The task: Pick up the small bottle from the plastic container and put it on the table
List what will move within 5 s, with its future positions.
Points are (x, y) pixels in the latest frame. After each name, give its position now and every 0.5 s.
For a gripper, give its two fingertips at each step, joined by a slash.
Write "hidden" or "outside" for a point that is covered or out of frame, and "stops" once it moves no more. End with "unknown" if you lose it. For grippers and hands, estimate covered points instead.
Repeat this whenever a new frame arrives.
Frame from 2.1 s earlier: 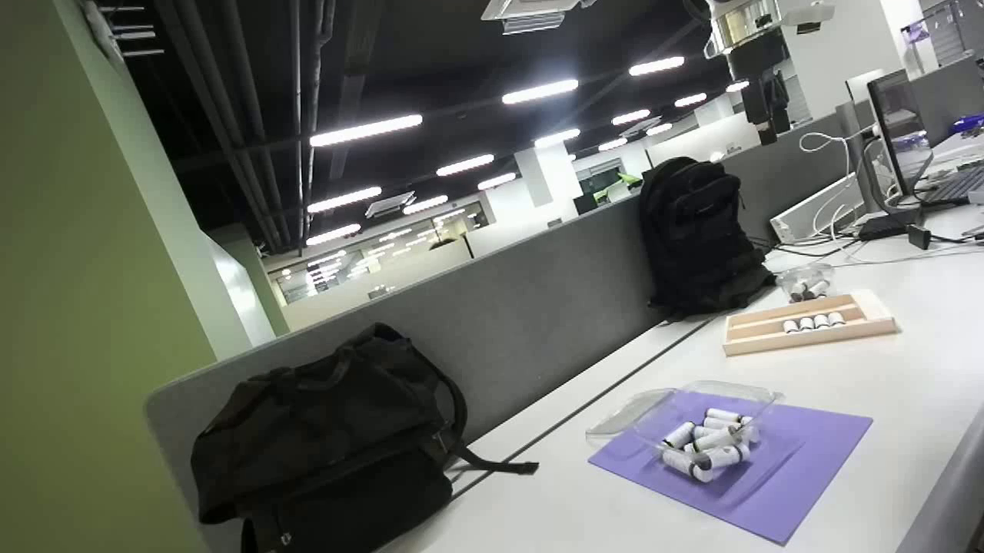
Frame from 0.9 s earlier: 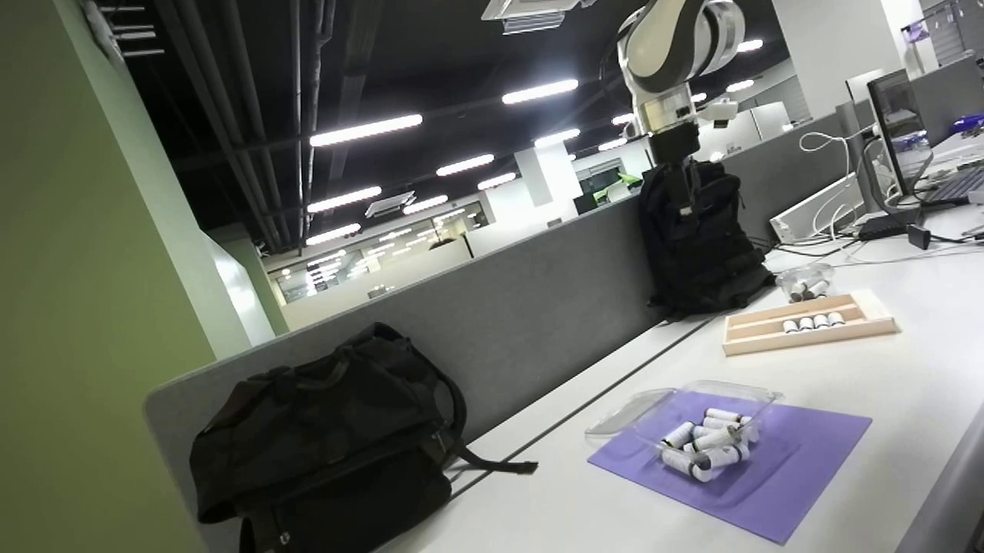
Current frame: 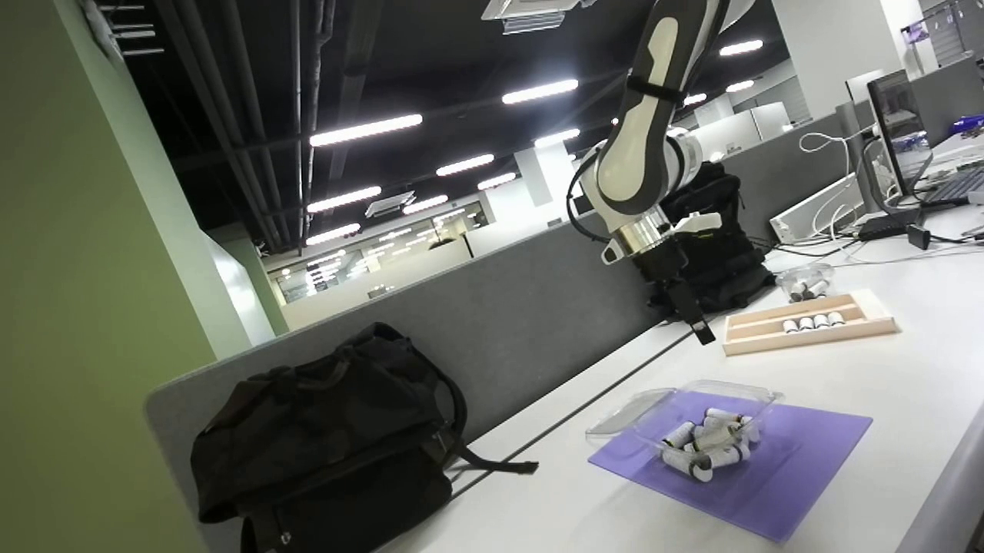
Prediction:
small white bottle: (715, 439) (715, 439) (715, 439) (715, 439) (713, 439) (704, 435) (696, 432) stops
gripper: (700, 327)/(708, 340) (699, 332)/(707, 346) (705, 380)/(710, 400) (707, 399)/(710, 421) (720, 418)/(724, 439) (719, 425)/(720, 434) (719, 418)/(719, 419) (717, 396)/(719, 404) (708, 385)/(725, 399) (690, 398)/(724, 401) (683, 406)/(722, 404)

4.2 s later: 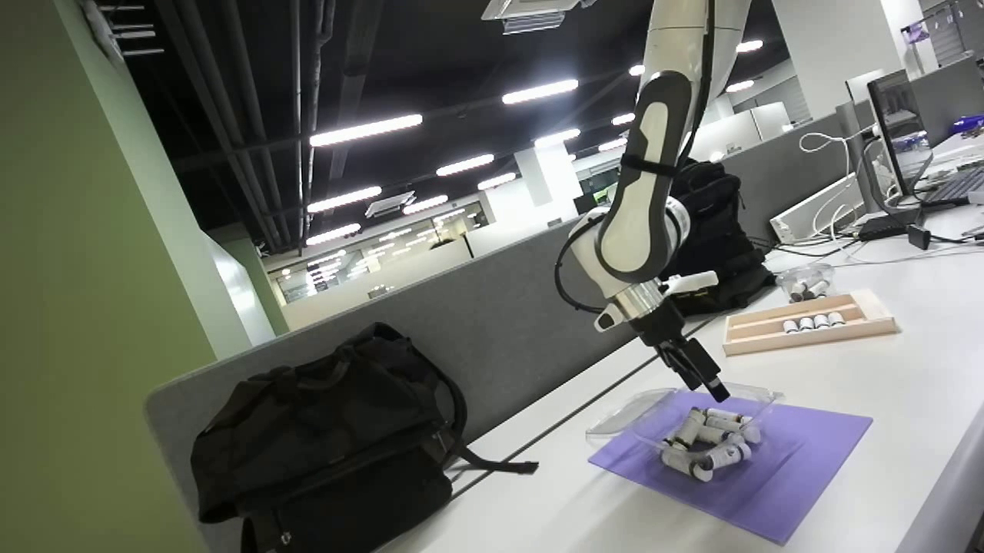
gripper: (696, 387)/(722, 398) (687, 403)/(724, 403) (684, 409)/(720, 406) (693, 418)/(709, 417) (695, 418)/(706, 417) (688, 417)/(698, 418) (683, 423)/(692, 424) (687, 419)/(695, 420) (686, 419)/(695, 421) (664, 397)/(673, 399) (649, 358)/(666, 360)

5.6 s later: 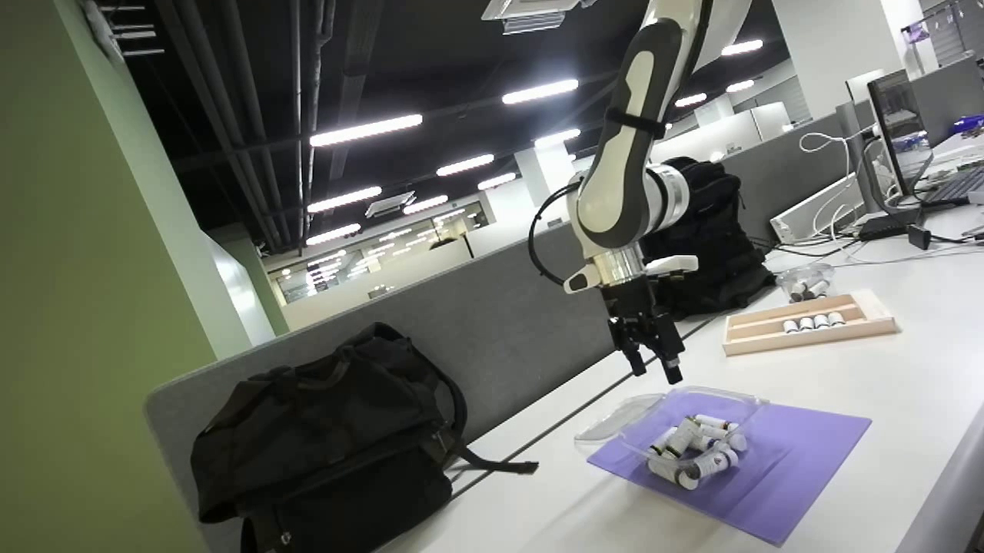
small white bottle: (683, 436) (683, 436) (683, 436) (683, 436) (683, 437) (683, 437) (683, 438) (686, 442) (686, 434) (667, 394) (689, 358)
gripper: (641, 374)/(674, 381) (652, 402)/(685, 406) (658, 409)/(690, 410) (661, 419)/(693, 419) (660, 428)/(690, 427) (671, 436)/(689, 436) (671, 436)/(692, 435) (681, 437)/(690, 437) (682, 434)/(691, 433) (657, 391)/(665, 390) (682, 351)/(689, 351)

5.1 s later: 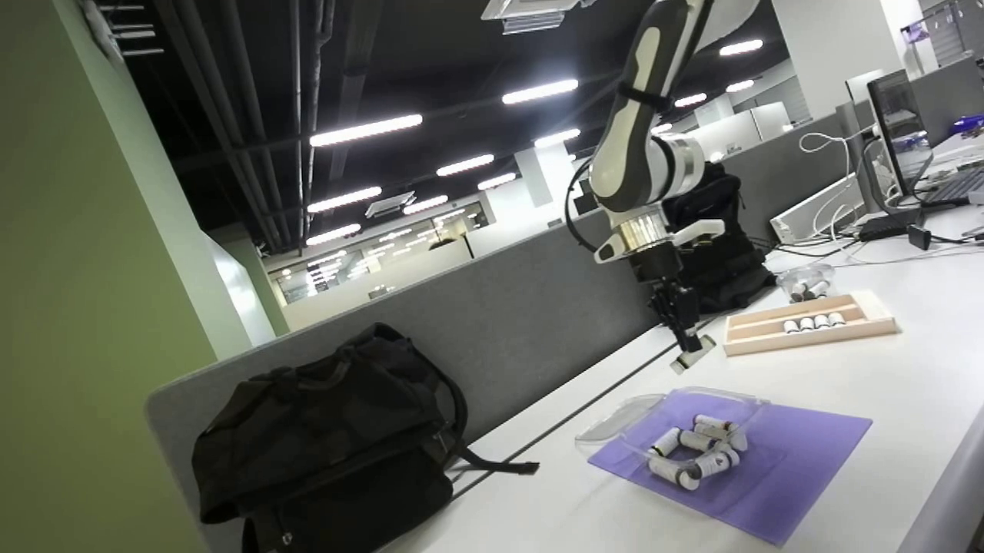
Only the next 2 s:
small white bottle: (693, 353) (729, 350) (729, 347) (745, 359) (751, 366)
gripper: (688, 348)/(695, 349) (729, 344)/(731, 347) (731, 341)/(730, 345) (748, 353)/(748, 357) (752, 358)/(752, 361)

